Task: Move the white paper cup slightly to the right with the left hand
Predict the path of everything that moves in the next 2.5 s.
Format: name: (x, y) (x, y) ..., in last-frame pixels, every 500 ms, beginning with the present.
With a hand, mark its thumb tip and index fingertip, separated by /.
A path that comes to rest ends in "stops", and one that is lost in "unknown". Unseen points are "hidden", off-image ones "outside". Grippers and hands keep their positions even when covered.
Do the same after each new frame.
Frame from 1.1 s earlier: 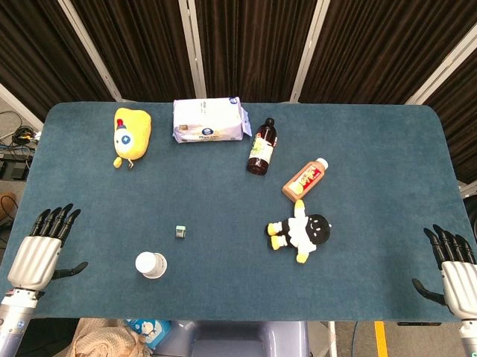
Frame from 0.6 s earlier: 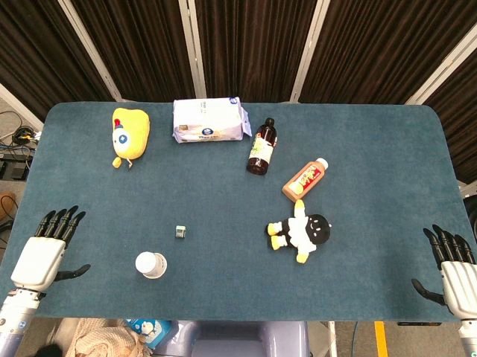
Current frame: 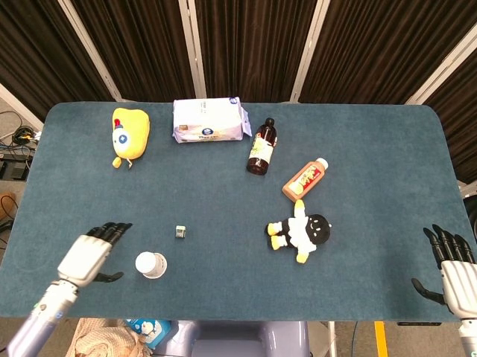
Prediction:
white paper cup: (151, 265) (151, 265) (157, 257) (168, 235) (179, 228) (182, 228)
left robot hand: (123, 274)/(132, 224) (151, 276)/(160, 242) (158, 267)/(160, 242) (169, 245)/(170, 219) (176, 240)/(180, 209) (166, 246)/(174, 199)

